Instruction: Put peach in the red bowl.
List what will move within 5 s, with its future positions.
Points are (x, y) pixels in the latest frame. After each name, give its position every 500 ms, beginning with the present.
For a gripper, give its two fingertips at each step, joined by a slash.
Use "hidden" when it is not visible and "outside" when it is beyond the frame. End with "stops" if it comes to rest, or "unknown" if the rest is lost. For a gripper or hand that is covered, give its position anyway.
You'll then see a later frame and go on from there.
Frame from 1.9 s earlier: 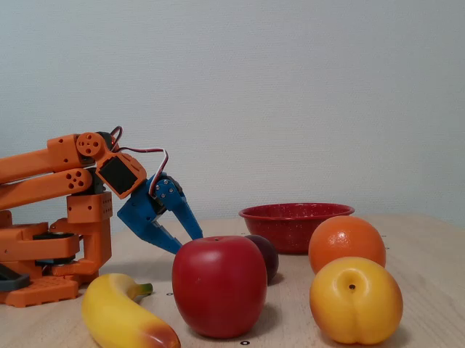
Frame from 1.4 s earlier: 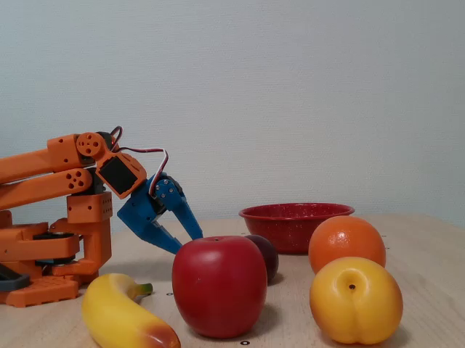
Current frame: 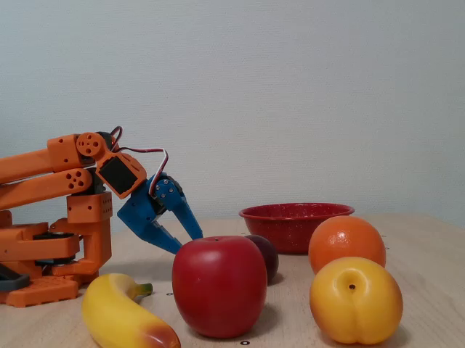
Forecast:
gripper: (192, 282)/(192, 282) (192, 282)/(192, 282) (188, 275)/(188, 275) (210, 220)/(210, 220) (230, 187)/(230, 187) (262, 174)/(262, 174) (281, 183)/(281, 183) (299, 186)/(299, 186) (336, 190)/(336, 190) (347, 179)/(347, 179) (343, 198)/(343, 198)

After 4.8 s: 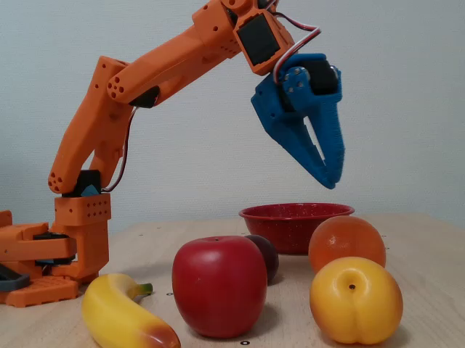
gripper: (338, 184)/(338, 184) (345, 200)/(345, 200) (294, 210)/(294, 210) (304, 192)/(314, 191) (308, 209)/(322, 209) (298, 216)/(337, 205) (287, 217)/(344, 204) (278, 215)/(295, 212) (294, 272)/(303, 257) (317, 312)/(322, 289) (346, 317)/(351, 293)

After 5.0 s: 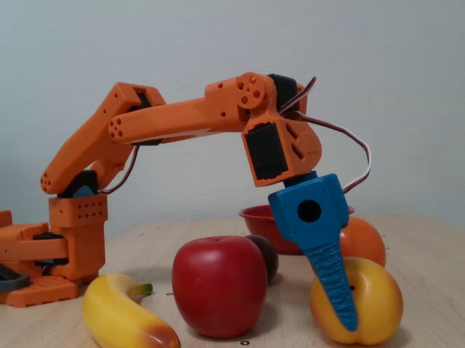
gripper: (346, 317)/(351, 293) (356, 315)/(359, 293) (358, 314)/(361, 292) (360, 314)/(362, 292) (354, 327)/(356, 301) (350, 336)/(353, 308) (357, 335)/(360, 307) (361, 334)/(369, 306) (361, 336)/(369, 309) (363, 339)/(369, 313) (363, 340)/(370, 314)

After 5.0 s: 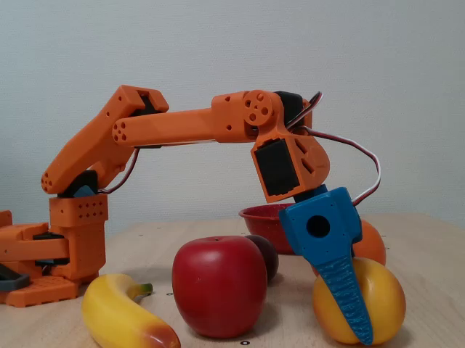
yellow peach: (359, 301) (362, 301) (365, 301) (362, 300) (352, 299) (351, 288) (343, 233) (335, 178) (302, 126) (302, 113) (307, 100)
gripper: (363, 340)/(370, 314) (366, 338)/(372, 313) (366, 338)/(372, 314) (363, 338)/(368, 315) (354, 334)/(355, 312) (353, 334)/(357, 311) (356, 309)/(365, 289) (348, 222)/(365, 214) (284, 138)/(317, 136) (298, 132)/(332, 119) (303, 124)/(333, 99)

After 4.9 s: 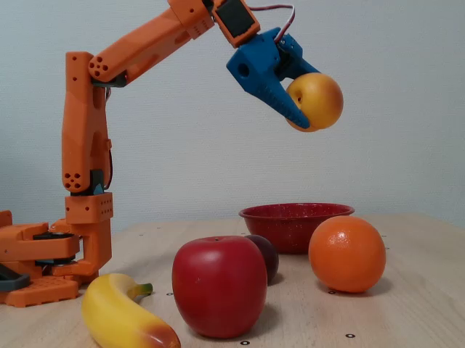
yellow peach: (315, 102) (279, 92) (269, 140) (267, 183) (275, 204) (286, 216) (291, 219) (282, 225) (278, 225) stops
gripper: (306, 127)/(337, 104) (274, 118)/(298, 93) (246, 162)/(270, 144) (255, 199)/(281, 185) (265, 219)/(285, 207) (277, 231)/(295, 216) (286, 233)/(301, 216) (296, 232)/(313, 213) (310, 165)/(322, 146) (297, 145)/(300, 141) (297, 125)/(297, 125)

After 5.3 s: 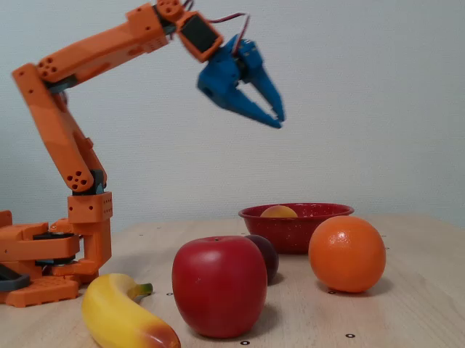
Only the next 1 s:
gripper: (283, 125)/(283, 125) (236, 145)/(236, 145) (213, 170)/(213, 170)

